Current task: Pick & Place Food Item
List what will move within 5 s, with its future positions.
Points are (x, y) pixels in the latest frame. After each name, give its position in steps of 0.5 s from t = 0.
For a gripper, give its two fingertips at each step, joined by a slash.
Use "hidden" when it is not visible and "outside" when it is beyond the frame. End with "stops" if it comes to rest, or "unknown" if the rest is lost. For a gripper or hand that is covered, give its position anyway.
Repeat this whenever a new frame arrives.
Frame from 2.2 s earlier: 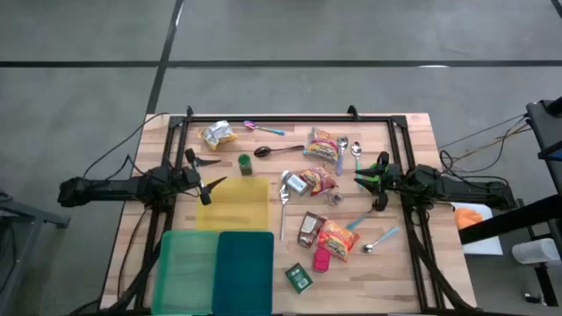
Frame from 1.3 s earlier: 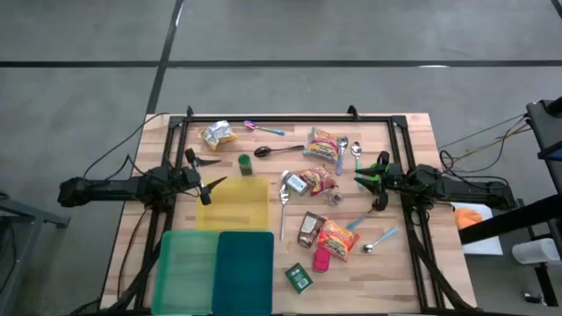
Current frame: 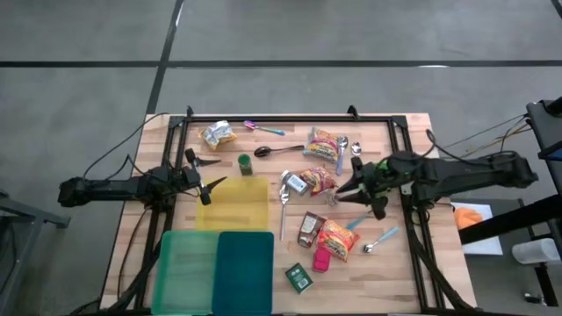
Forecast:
robot's right gripper: (339, 200)/(336, 194) (343, 222)/(339, 216) (337, 218)/(336, 211) (332, 217)/(332, 210) (327, 218)/(328, 212) (334, 228)/(339, 216) (345, 248)/(349, 231) (341, 255)/(348, 238) (339, 256)/(347, 239) (341, 253)/(348, 240) (343, 250)/(346, 243)

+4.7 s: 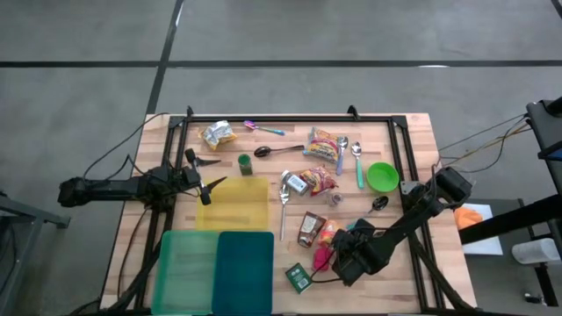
orange snack bag: (337, 240) (337, 240) (338, 240) (333, 233) (328, 226) (298, 238) (277, 243) (267, 245) (258, 248) (252, 251) (254, 253)
robot's right gripper: (342, 251)/(348, 241) (343, 249)/(345, 245) (345, 247)/(345, 246) (345, 239)/(346, 239) (332, 229)/(332, 229) (305, 237)/(305, 236) (285, 237)/(285, 236) (266, 243)/(266, 243) (261, 245)/(260, 245) (260, 248)/(260, 245) (259, 253)/(257, 242)

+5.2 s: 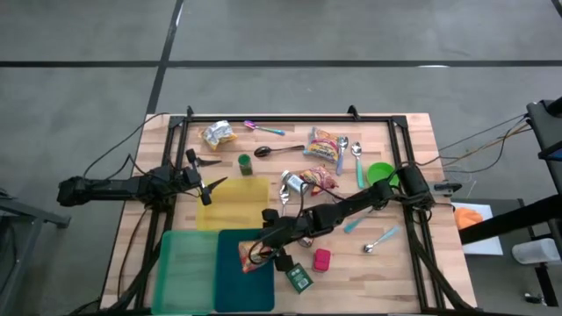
robot's right gripper: (258, 254)/(255, 241) (258, 252)/(254, 237) (269, 222)/(268, 207) (288, 207)/(290, 193) (304, 201)/(308, 188) (319, 203)/(322, 191) (319, 207)/(320, 194) (317, 202)/(317, 189) (316, 196)/(315, 183) stops

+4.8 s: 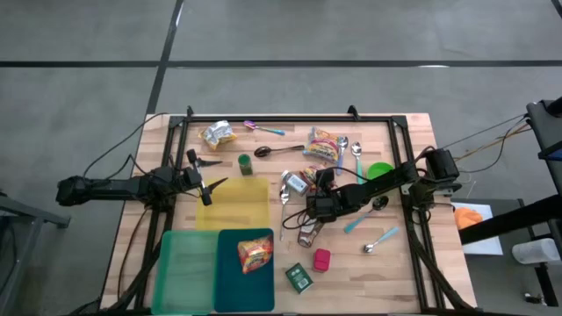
dark red snack bag: (318, 179) (318, 179) (318, 180) (318, 181) (318, 182) (320, 186) (322, 191) (321, 196) (316, 199) (298, 210) (275, 223)
robot's right gripper: (315, 196)/(315, 184) (315, 195)/(315, 185) (315, 191)/(315, 189) (315, 190)/(315, 190) (314, 188)/(314, 188) (315, 192)/(315, 192) (315, 198)/(315, 198) (313, 203)/(313, 203) (306, 203)/(306, 203) (296, 211)/(296, 211) (285, 221)/(285, 221)

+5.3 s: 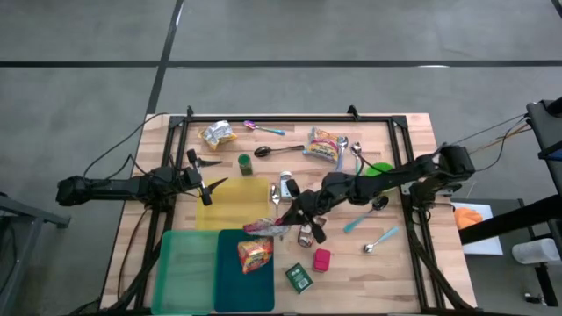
dark red snack bag: (267, 228) (257, 233) (247, 238) stops
robot's right gripper: (278, 224)/(278, 224) (260, 233)/(260, 233) (251, 237)/(251, 237) (251, 232)/(251, 232) (251, 231)/(250, 228) (252, 234)/(250, 226) (253, 238)/(249, 224) (257, 237)/(252, 222) (274, 220)/(272, 204) (296, 196)/(299, 181) (314, 176)/(324, 165)

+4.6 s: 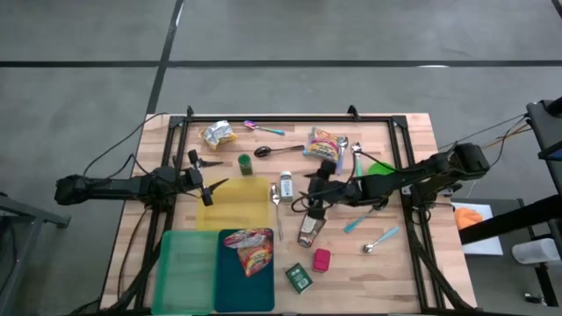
robot's right gripper: (300, 191)/(305, 177) (320, 173)/(330, 163) (332, 163)/(342, 155) (330, 158)/(341, 151) (328, 158)/(339, 151) (328, 158)/(338, 151) (328, 160)/(338, 154) (323, 163)/(333, 156) (323, 162)/(332, 156) (326, 160)/(329, 158) (327, 159)/(328, 159)

